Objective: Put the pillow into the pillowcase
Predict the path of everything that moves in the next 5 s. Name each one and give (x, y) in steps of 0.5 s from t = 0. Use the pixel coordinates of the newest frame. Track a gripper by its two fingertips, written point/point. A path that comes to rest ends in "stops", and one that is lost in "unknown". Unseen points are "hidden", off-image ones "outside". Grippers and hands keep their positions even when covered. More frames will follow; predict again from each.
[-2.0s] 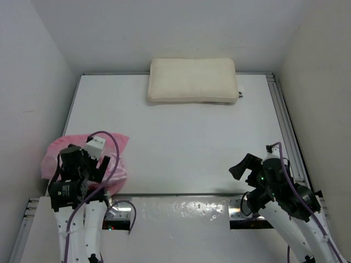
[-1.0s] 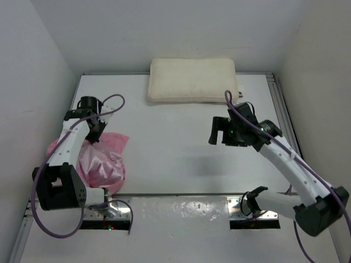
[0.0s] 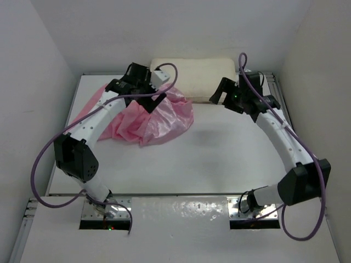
cream pillow: (193, 81) (193, 81) (193, 81) (193, 81) (193, 81) (193, 81) (193, 81) (193, 81) (193, 80) (203, 87) (210, 108)
pink pillowcase: (134, 118) (134, 118) (134, 116) (136, 123) (137, 127) (137, 127) (137, 127) (136, 127) (131, 127) (125, 127) (124, 127)
robot's left gripper: (141, 92)/(156, 108) (100, 117)/(119, 124) (115, 129)/(116, 130) (105, 121)/(113, 126) (127, 97)/(133, 100) (146, 108)/(154, 110) (152, 106)/(159, 107) (148, 108)/(148, 109) (130, 112)/(131, 112) (120, 118)/(121, 118) (127, 111)/(128, 111)
robot's right gripper: (211, 99)/(228, 106) (167, 101)/(184, 105) (185, 123)/(185, 123) (217, 160)/(233, 169) (207, 122)/(220, 126) (186, 123)/(201, 127) (194, 131)/(194, 131) (205, 105)/(218, 114) (210, 88)/(216, 102) (226, 93)/(226, 94) (245, 96)/(251, 112)

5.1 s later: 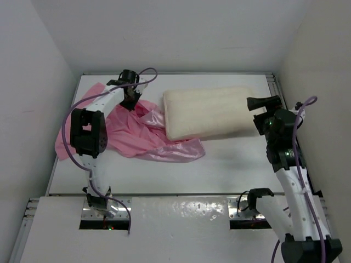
cream pillow: (211, 113) (213, 115) (215, 117) (213, 121) (210, 127) (206, 138) stops
robot's left gripper: (130, 110)/(131, 110) (136, 110)/(137, 111) (135, 116)/(136, 116) (135, 115)/(136, 116) (140, 104)/(141, 104) (141, 116)/(142, 117) (139, 116)/(140, 117) (137, 117)/(137, 118) (137, 115)/(138, 116) (130, 128)/(131, 129) (132, 128)/(133, 129)
robot's right gripper: (248, 99)/(256, 115) (185, 101)/(205, 102) (170, 123)/(188, 120) (184, 122)/(184, 122) (175, 142)/(188, 133) (168, 100)/(184, 89) (146, 119)/(159, 111) (160, 115)/(174, 115) (157, 118)/(163, 119) (188, 96)/(188, 96) (183, 99)/(199, 99)

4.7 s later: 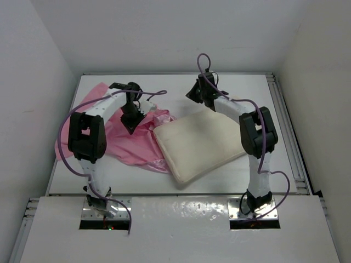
cream pillow: (206, 139) (206, 139) (205, 141) (204, 143) (204, 145) (205, 144) (203, 139) (199, 135) (195, 133) stops
pink pillowcase: (121, 131) (121, 131) (121, 133) (120, 136) (119, 140) (119, 140) (118, 140) (117, 139) (112, 136) (110, 133) (110, 133)
robot's left gripper: (132, 134)/(132, 134) (130, 123)/(134, 127) (135, 122)/(141, 126) (136, 125)/(144, 131) (134, 133)/(143, 139) (138, 130)/(139, 131) (144, 113)/(145, 113) (148, 111)/(148, 112) (153, 114)/(154, 114) (159, 120)/(162, 124) (150, 116)/(151, 117)
robot's right gripper: (188, 95)/(189, 95) (178, 109)/(190, 99) (175, 132)/(178, 116) (176, 138)/(176, 123) (176, 143)/(177, 129) (177, 133)/(177, 133) (179, 121)/(179, 121) (171, 113)/(171, 113) (168, 109)/(169, 109) (173, 107)/(186, 104) (186, 105)/(189, 103)

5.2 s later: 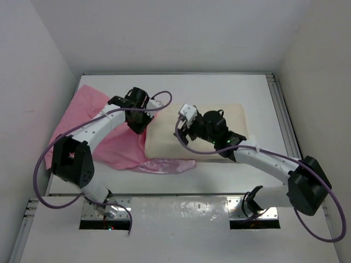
cream pillow: (196, 132) (196, 132) (197, 131) (199, 128) (199, 128) (199, 129) (199, 129) (181, 136) (164, 144) (168, 159) (168, 161)
pink pillowcase: (110, 133) (110, 133) (110, 132) (113, 129) (114, 131) (114, 133) (114, 133) (108, 127) (104, 121) (116, 113) (117, 112)
robot's left gripper: (140, 131)/(142, 133) (137, 140)/(144, 146) (144, 144)/(145, 144) (145, 132)/(146, 133) (158, 125)/(158, 126) (157, 120)/(163, 131) (155, 99)/(167, 107) (163, 105)/(163, 106) (170, 100)/(171, 101) (169, 113)/(169, 114) (167, 115)/(173, 123)
robot's right gripper: (174, 132)/(184, 118) (170, 157)/(174, 138) (172, 142)/(172, 141) (174, 126)/(174, 125) (166, 130)/(167, 130) (173, 128)/(190, 119) (216, 110)/(235, 113) (226, 123)/(228, 124) (185, 149)/(186, 149) (184, 129)/(198, 127) (181, 143)/(189, 144)

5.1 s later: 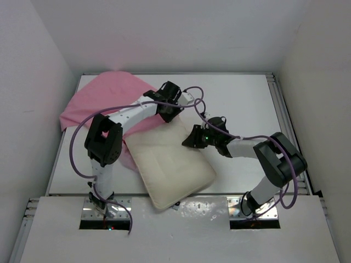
cream pillow: (168, 161) (171, 156) (179, 151) (184, 150) (184, 150) (185, 144) (187, 135) (180, 128) (177, 125) (174, 124) (176, 123)
pink pillowcase: (117, 112) (123, 109) (134, 103) (142, 99) (144, 99) (144, 98) (145, 96) (130, 101) (125, 102) (125, 98) (135, 93)
robot's left gripper: (169, 118)/(170, 120) (184, 110)/(185, 110) (188, 121)/(188, 122) (160, 109)/(169, 121) (130, 133)/(144, 136) (140, 133)/(145, 133) (146, 136)/(146, 136) (143, 136)/(147, 143) (157, 96)/(168, 106) (168, 98)/(169, 98) (189, 95)/(189, 96)
robot's right gripper: (183, 144)/(187, 144) (179, 137)/(180, 137) (193, 127)/(193, 127) (203, 116)/(215, 118) (167, 140)/(183, 130) (165, 144)/(172, 141) (170, 127)/(170, 127) (163, 126)/(177, 126) (200, 118)/(216, 126) (200, 137)/(212, 146) (192, 132)/(192, 132)

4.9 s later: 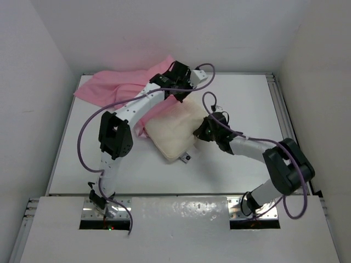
cream pillow: (173, 122) (182, 124) (178, 145) (177, 151) (176, 152) (171, 142) (182, 133) (187, 128) (188, 127) stops
pink pillowcase: (131, 93) (145, 94) (144, 102) (143, 104) (145, 104) (155, 100) (176, 98) (188, 99) (191, 102) (194, 102) (196, 101)
robot's left gripper: (186, 97)/(187, 98) (191, 102)/(191, 103) (171, 131)/(172, 132) (174, 118)/(179, 130) (181, 108)/(188, 117) (197, 102)/(198, 103) (201, 113)/(201, 114) (201, 124)/(201, 135) (158, 108)/(159, 109) (146, 119)/(156, 124) (160, 121)/(161, 121)
robot's right gripper: (194, 132)/(195, 132) (195, 132)/(202, 131) (214, 132)/(231, 135) (192, 140)/(206, 142) (190, 145)/(200, 149) (187, 144)/(187, 144) (200, 123)/(201, 123) (204, 123)/(210, 125) (219, 134)/(220, 134) (220, 138)/(225, 141) (218, 134)/(218, 134)

